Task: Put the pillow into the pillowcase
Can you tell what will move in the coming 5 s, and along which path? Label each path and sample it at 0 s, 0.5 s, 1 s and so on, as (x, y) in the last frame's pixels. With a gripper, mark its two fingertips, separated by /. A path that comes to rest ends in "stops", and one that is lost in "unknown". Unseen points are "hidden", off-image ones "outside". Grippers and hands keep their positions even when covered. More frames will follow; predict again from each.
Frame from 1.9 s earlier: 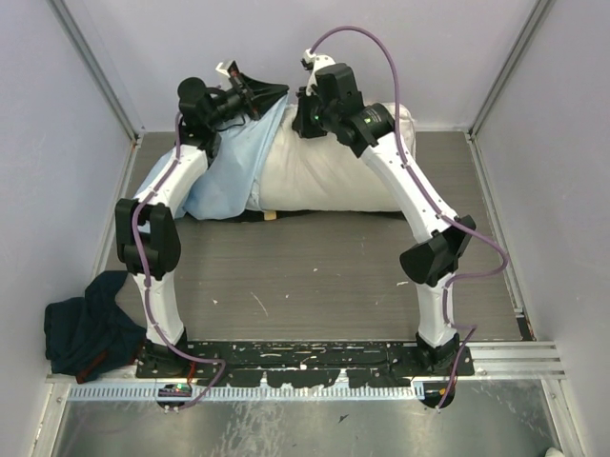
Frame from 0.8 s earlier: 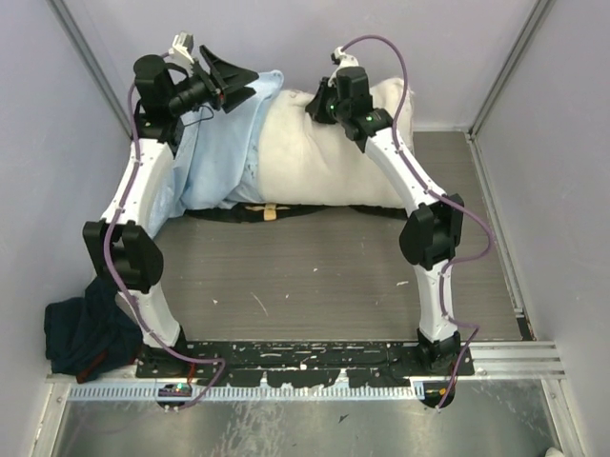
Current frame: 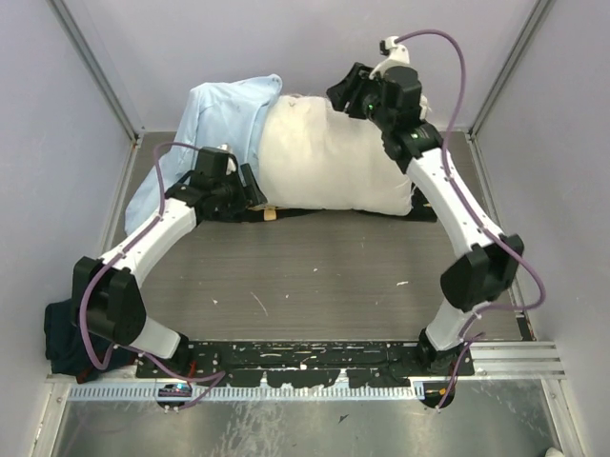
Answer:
white pillow: (318, 152) (319, 160) (319, 162) (320, 163) (321, 163) (321, 157) (319, 146) (304, 133) (295, 134) (297, 141) (295, 148)
robot's left gripper: (243, 207)/(264, 199) (247, 197)/(259, 193) (255, 194)/(255, 194) (258, 197)/(258, 197) (260, 192)/(260, 192) (262, 188)/(262, 188) (267, 176)/(267, 176) (273, 158)/(273, 158) (272, 157)/(272, 157) (266, 183)/(266, 183) (282, 144)/(282, 144)
robot's right gripper: (329, 92)/(346, 95) (334, 122)/(351, 124) (331, 130)/(348, 132) (339, 141)/(361, 144) (363, 199)/(393, 203) (372, 211)/(405, 218) (372, 179)/(376, 180) (331, 158)/(333, 158) (311, 148)/(313, 148) (337, 186)/(339, 186) (314, 142)/(316, 142)

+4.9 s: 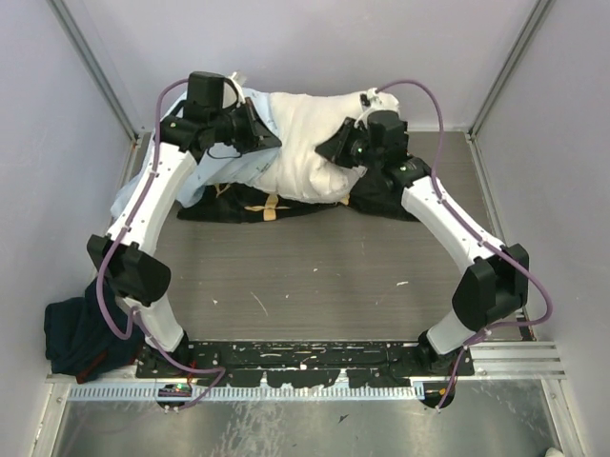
white pillow: (295, 146) (293, 163) (288, 171) (287, 177) (286, 182) (287, 184) (289, 186) (292, 189) (297, 190) (298, 190) (291, 186)
light blue pillowcase: (198, 157) (195, 185) (196, 186) (195, 190) (195, 194) (195, 190) (195, 183) (197, 178) stops
robot's left gripper: (281, 144)/(281, 144) (285, 181)/(285, 181) (287, 168)/(287, 168) (272, 177)/(278, 173) (242, 141)/(256, 136) (241, 145)/(244, 144) (255, 130)/(255, 130) (291, 149)/(291, 149) (292, 150)/(292, 150) (291, 148)/(291, 148) (294, 141)/(294, 141)
robot's right gripper: (317, 150)/(318, 150) (309, 162)/(311, 163) (300, 200)/(302, 200) (303, 216)/(305, 216) (306, 221)/(309, 221) (306, 221)/(309, 221) (304, 223)/(307, 222) (301, 229)/(313, 228) (338, 185)/(364, 190) (354, 173)/(368, 179) (322, 161)/(323, 162)

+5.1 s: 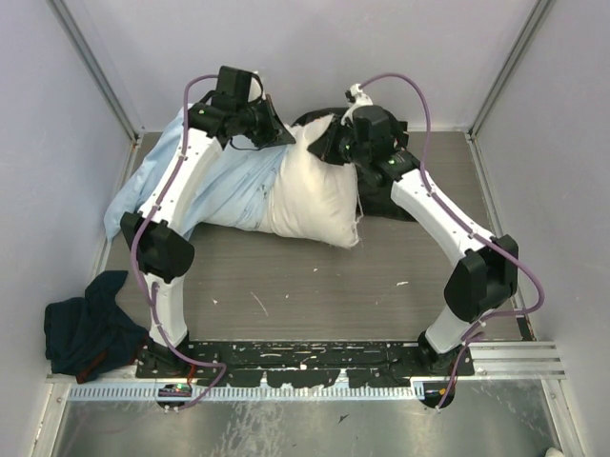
white pillow: (289, 185) (289, 185) (296, 170) (298, 194) (280, 239) (270, 248) stops
light blue pillowcase: (200, 179) (201, 181) (204, 178) (200, 208) (183, 252) (176, 260) stops
robot's left gripper: (295, 141)/(295, 141) (294, 138)/(294, 138) (295, 110)/(295, 110) (289, 179)/(289, 179) (293, 242)/(293, 242) (282, 265)/(286, 265) (246, 221)/(260, 222) (212, 204)/(247, 202) (215, 198)/(249, 199) (232, 201)/(234, 201) (239, 203)/(239, 203)
robot's right gripper: (309, 149)/(310, 150) (307, 150)/(308, 150) (310, 126)/(312, 126) (323, 170)/(324, 169) (317, 243)/(318, 242) (323, 271)/(323, 271) (326, 277)/(327, 276) (325, 281)/(326, 281) (324, 280)/(325, 280) (325, 281)/(326, 280) (325, 278)/(329, 276)

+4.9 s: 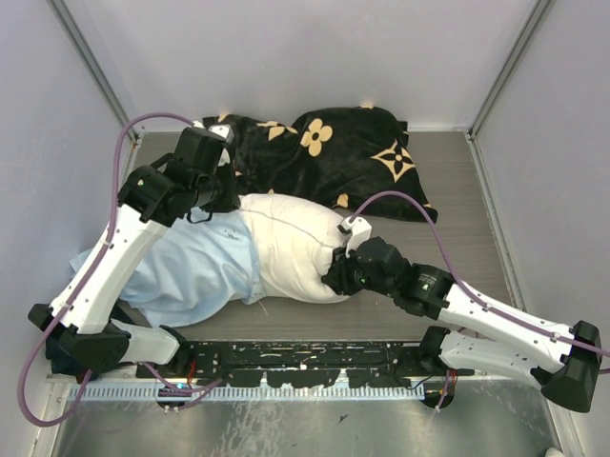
white pillow: (266, 249) (266, 250) (266, 250) (268, 248) (274, 248) (280, 248) (288, 245) (296, 243) (302, 239) (311, 210) (319, 194)
light blue pillowcase: (176, 265) (176, 265) (176, 266) (174, 263) (174, 264) (175, 263) (178, 258) (181, 254) (181, 241) (189, 189) (194, 179)
robot's left gripper: (238, 202)/(238, 202) (222, 201)/(246, 201) (226, 209)/(226, 209) (220, 198)/(220, 198) (232, 204)/(232, 204) (240, 201)/(240, 201) (244, 189)/(244, 189) (254, 181)/(254, 181) (254, 173)/(254, 173) (259, 160)/(259, 160) (255, 181)/(255, 181)
robot's right gripper: (323, 279)/(329, 276) (327, 279)/(331, 277) (326, 279)/(331, 277) (330, 275)/(341, 271) (338, 255)/(355, 250) (329, 255)/(345, 246) (302, 251)/(314, 238) (261, 320)/(263, 315) (233, 304)/(235, 302) (237, 220)/(241, 218) (263, 268)/(271, 262)

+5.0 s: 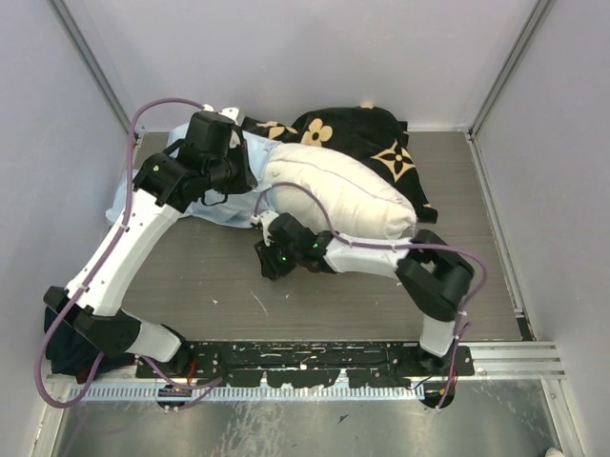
white pillow: (319, 194) (293, 234) (284, 262) (284, 268) (284, 271) (284, 270) (286, 269) (286, 265) (281, 252) (268, 228) (281, 203)
light blue pillowcase: (194, 183) (190, 204) (181, 233) (179, 240) (177, 244) (177, 242) (179, 242) (181, 240) (181, 236) (181, 225) (194, 213)
robot's left gripper: (255, 182)/(255, 182) (244, 213)/(244, 213) (219, 237)/(234, 237) (210, 226)/(231, 227) (212, 223)/(230, 227) (225, 217)/(225, 217) (244, 209)/(244, 209) (248, 208)/(248, 208) (252, 204)/(252, 204) (265, 176)/(265, 176) (275, 158)/(275, 158)
robot's right gripper: (264, 273)/(272, 266) (273, 292)/(282, 283) (290, 272)/(305, 263) (293, 282)/(308, 273) (295, 282)/(310, 274) (308, 276)/(330, 268) (349, 275)/(382, 275) (345, 265)/(372, 276) (335, 258)/(337, 258) (302, 214)/(304, 213) (300, 196)/(302, 195)

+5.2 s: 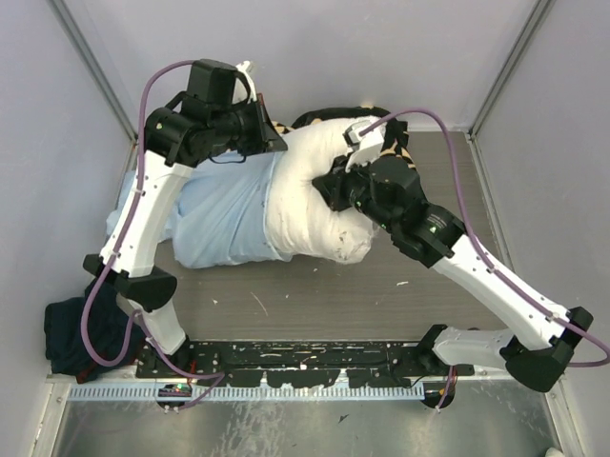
white pillow: (291, 193) (273, 203) (275, 203) (280, 204) (295, 198) (311, 190) (320, 190) (319, 189) (298, 189) (259, 185) (240, 179)
light blue pillowcase: (202, 208) (192, 201) (201, 192) (212, 185) (216, 183) (219, 186) (223, 189) (222, 193) (209, 197) (197, 189) (194, 169)
robot's left gripper: (286, 146)/(286, 146) (289, 149)/(289, 149) (293, 154)/(293, 154) (304, 164)/(304, 164) (316, 141)/(316, 141) (303, 117)/(303, 117) (299, 121)/(299, 121) (298, 124)/(298, 124) (300, 137)/(300, 137) (306, 142)/(306, 142) (308, 138)/(308, 138)
robot's right gripper: (314, 181)/(316, 180) (286, 202)/(287, 202) (278, 209)/(280, 208) (308, 198)/(310, 197) (315, 206)/(332, 204) (374, 178)/(399, 180) (380, 201)/(409, 209) (393, 180)/(416, 195) (355, 183)/(355, 184) (295, 177)/(296, 178) (284, 174)/(285, 174)

